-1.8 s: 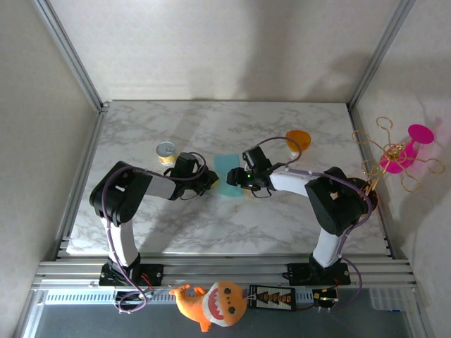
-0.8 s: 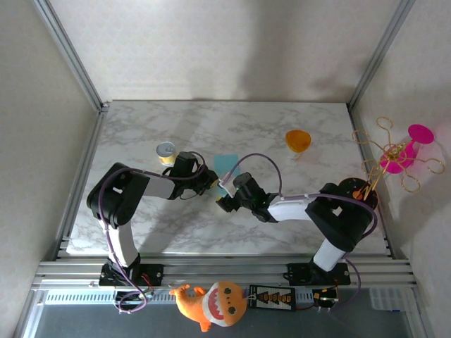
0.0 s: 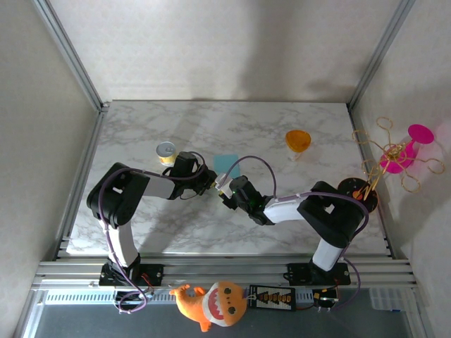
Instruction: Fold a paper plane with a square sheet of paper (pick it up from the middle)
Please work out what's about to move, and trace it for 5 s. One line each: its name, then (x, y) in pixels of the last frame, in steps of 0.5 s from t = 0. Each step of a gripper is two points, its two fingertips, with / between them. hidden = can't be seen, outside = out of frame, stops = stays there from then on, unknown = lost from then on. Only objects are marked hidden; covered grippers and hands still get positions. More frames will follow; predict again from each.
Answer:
light blue paper: (228, 175) (223, 180) (218, 188) stops
robot's left gripper: (218, 179)/(218, 179) (203, 178)/(207, 174) (214, 174)/(215, 173) (215, 176)/(215, 176) (216, 176)/(216, 176) (217, 176)/(217, 176) (218, 176)/(218, 176) (218, 176)/(218, 176) (218, 176)/(218, 176) (211, 176)/(213, 175) (211, 189)/(212, 188)
robot's right gripper: (223, 190)/(227, 185) (222, 196)/(222, 195) (216, 206)/(216, 206) (221, 201)/(221, 201) (222, 198)/(222, 198) stops

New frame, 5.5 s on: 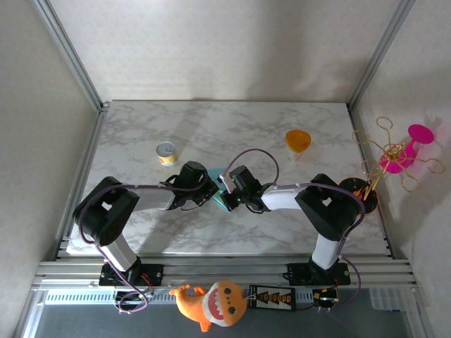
robot's right gripper: (223, 197)/(223, 197) (222, 197)/(223, 196) (222, 197)/(223, 196) (222, 196)/(223, 196) (222, 196)/(222, 196) (221, 197)/(224, 195) (222, 186)/(228, 184) (218, 203)/(219, 202) stops

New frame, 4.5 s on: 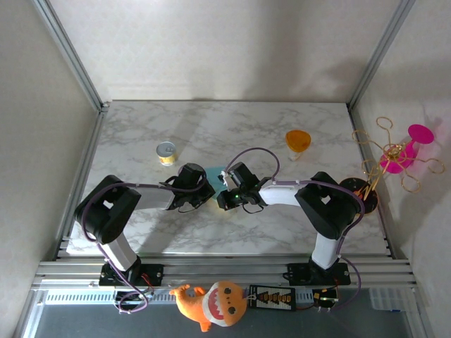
robot's left gripper: (212, 193)/(212, 193) (212, 193)/(212, 193) (212, 193)/(212, 193) (213, 192)/(213, 192) (212, 192)/(213, 192) (215, 190)/(216, 190) (216, 197)/(217, 197) (216, 196)/(217, 196) (209, 192)/(210, 191) (201, 186)/(203, 186) (200, 170)/(202, 170)
robot's right gripper: (219, 203)/(220, 203) (219, 204)/(220, 204) (224, 209)/(225, 208) (227, 208)/(229, 207) (221, 203)/(223, 203) stops

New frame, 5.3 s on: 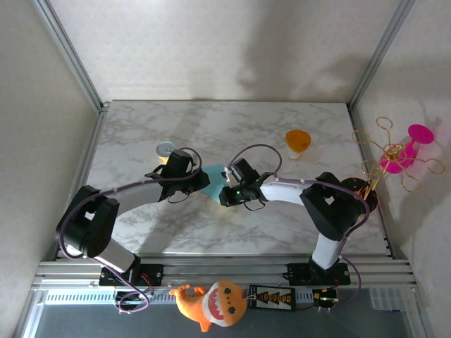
robot's left gripper: (207, 181)/(208, 181) (214, 191)/(214, 191) (214, 191)/(214, 191) (215, 191)/(215, 191) (204, 183)/(210, 176) (193, 192)/(200, 183) (200, 196)/(204, 190) (205, 193)/(208, 189) (206, 191)/(209, 189) stops
robot's right gripper: (221, 201)/(223, 201) (218, 197)/(220, 197) (222, 204)/(224, 204) (230, 206)/(232, 206) (225, 188)/(230, 189) (219, 188)/(223, 188) (221, 193)/(225, 193) stops

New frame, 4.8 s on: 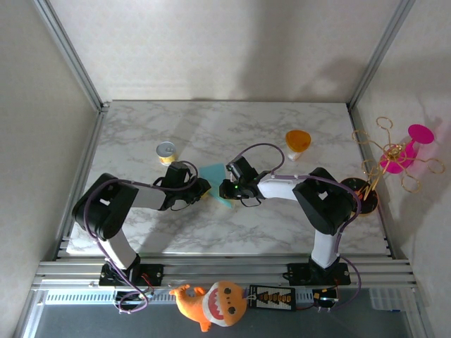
robot's left gripper: (208, 190)/(210, 187) (208, 189)/(210, 187) (207, 188)/(208, 186) (208, 185)/(208, 185) (217, 181)/(217, 181) (217, 182)/(217, 182) (216, 182)/(217, 180) (199, 187)/(201, 184) (212, 186)/(214, 184) stops
robot's right gripper: (222, 193)/(225, 194) (222, 193)/(225, 194) (221, 193)/(225, 193) (220, 185)/(229, 183) (225, 194)/(235, 188) (227, 199)/(235, 194) (228, 195)/(231, 192) (227, 193)/(229, 191) stops

